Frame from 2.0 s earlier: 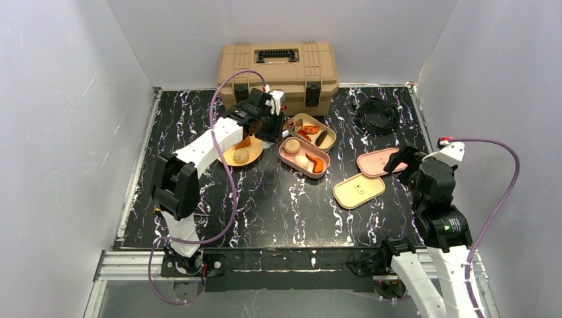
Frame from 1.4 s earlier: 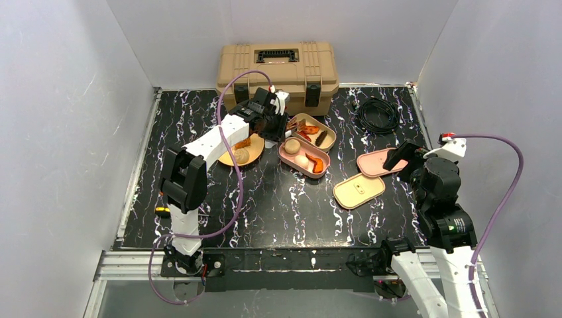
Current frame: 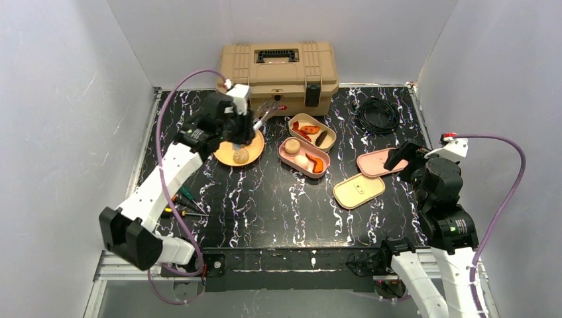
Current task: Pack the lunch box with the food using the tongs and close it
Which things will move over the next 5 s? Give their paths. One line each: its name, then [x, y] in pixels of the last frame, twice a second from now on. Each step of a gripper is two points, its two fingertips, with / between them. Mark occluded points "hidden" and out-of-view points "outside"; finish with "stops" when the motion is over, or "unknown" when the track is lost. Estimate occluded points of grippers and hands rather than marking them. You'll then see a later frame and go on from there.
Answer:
metal tongs: [260, 122] [231, 151] [231, 150] [234, 150] [233, 148] [229, 146] [255, 145] [291, 146] [312, 146] [306, 143] [303, 141]
orange fried food piece: hidden [243, 141] [244, 141] [246, 139] [244, 135] [238, 130] [266, 129] [303, 130] [325, 130] [318, 126] [314, 125]
robot's left gripper: [244, 131]/[253, 133] [221, 156]/[232, 158] [219, 152]/[230, 156] [225, 152]/[236, 155] [227, 153]/[233, 154] [220, 150]/[229, 152] [261, 156]/[270, 158] [299, 151]/[307, 154] [304, 145]/[312, 149] [296, 147]/[304, 150] [294, 145]/[302, 148]

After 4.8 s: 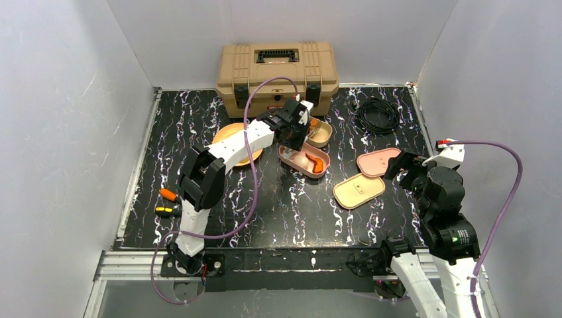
metal tongs: [302, 141] [304, 143] [306, 145] [304, 154] [308, 154] [309, 153] [308, 153] [294, 149] [234, 151] [197, 167] [199, 177]
orange fried food piece: [313, 123] [316, 129] [319, 135] stops
robot's left gripper: [292, 144]/[299, 147] [297, 147]/[304, 150] [292, 146]/[303, 152] [292, 138]/[304, 143] [282, 155]/[299, 163] [285, 161]/[296, 165] [292, 162]/[296, 164] [285, 159]/[286, 160] [210, 167]/[211, 166] [192, 188]/[193, 187] [197, 192]/[202, 190]

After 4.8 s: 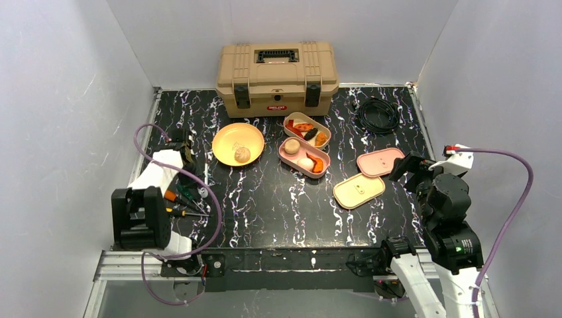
pink strawberry-pattern lid: [381, 162] [381, 162] [381, 162] [381, 162] [381, 162] [381, 162] [381, 162] [381, 162] [368, 169] [331, 187] [299, 206]
robot's left gripper: [196, 188]/[198, 187] [187, 187]/[206, 180] [222, 144]/[247, 144] [225, 142]/[250, 145] [224, 143]/[250, 145] [222, 143]/[248, 144] [222, 143]/[247, 143] [221, 142]/[245, 140] [227, 139]/[250, 139] [268, 157]/[279, 174] [284, 182]/[287, 203]
robot's right gripper: [397, 158]/[427, 167] [393, 159]/[421, 168] [367, 165]/[389, 171] [360, 176]/[375, 179] [349, 164]/[363, 161] [353, 169]/[364, 164] [356, 170]/[364, 166] [362, 169]/[364, 167] [363, 146]/[365, 145] [333, 158]/[335, 157] [307, 202]/[308, 201]

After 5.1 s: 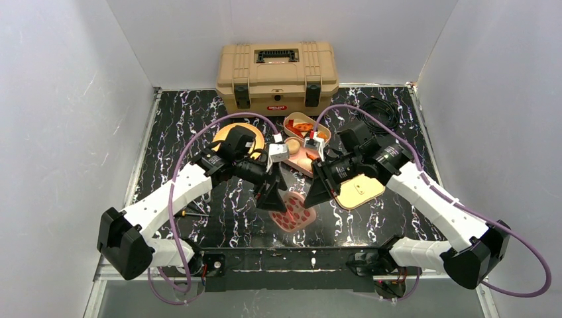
pink strawberry-pattern lid: [292, 212] [285, 218] [284, 207] [278, 170] [281, 160] [289, 152] [296, 144] [299, 148] [301, 152] stops
robot's left gripper: [287, 189]/[287, 210] [291, 205]/[290, 210] [288, 192]/[288, 194] [273, 153]/[274, 154] [273, 144]/[274, 145] [272, 140]/[273, 141] [263, 146]/[273, 145] [254, 128]/[269, 130] [264, 143]/[279, 143] [277, 147]/[291, 148] [274, 148]/[288, 149]
robot's right gripper: [304, 204]/[304, 203] [297, 205]/[298, 204] [291, 186]/[301, 176] [296, 176]/[308, 176] [289, 183]/[294, 184] [288, 181]/[288, 181] [304, 167]/[305, 167] [314, 167]/[316, 167] [314, 167]/[316, 168] [315, 164]/[316, 165] [313, 163]/[314, 163]

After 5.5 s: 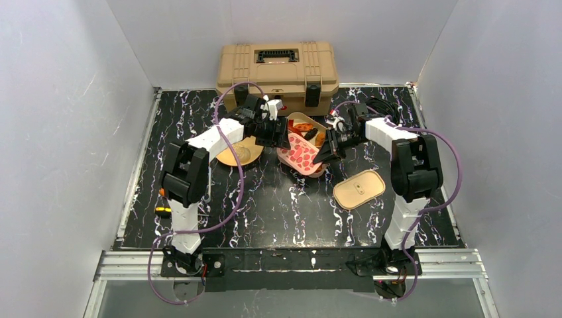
robot's right gripper: [314, 162]/[314, 163] [314, 160]/[320, 163] [318, 155]/[329, 160] [324, 156]/[338, 160] [323, 163]/[333, 167] [321, 162]/[328, 165] [319, 164]/[325, 167] [317, 162]/[327, 165] stops

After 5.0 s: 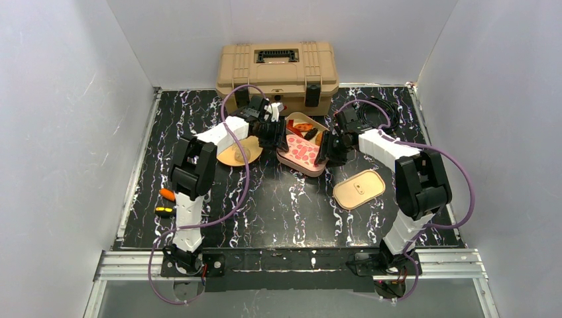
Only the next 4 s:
pink strawberry-pattern lid: [302, 153] [303, 154] [303, 155] [302, 155] [302, 155] [301, 153] [306, 147] [314, 153] [323, 167]
robot's left gripper: [277, 150]/[288, 150] [276, 150]/[290, 151] [267, 136]/[286, 138] [246, 147]/[267, 152] [242, 151]/[264, 156] stops
robot's right gripper: [315, 162]/[326, 165] [315, 163]/[328, 166] [320, 153]/[338, 156] [320, 164]/[335, 168] [318, 165]/[328, 170] [320, 164]/[323, 166] [322, 154]/[322, 154] [334, 142]/[334, 142] [344, 142]/[344, 142]

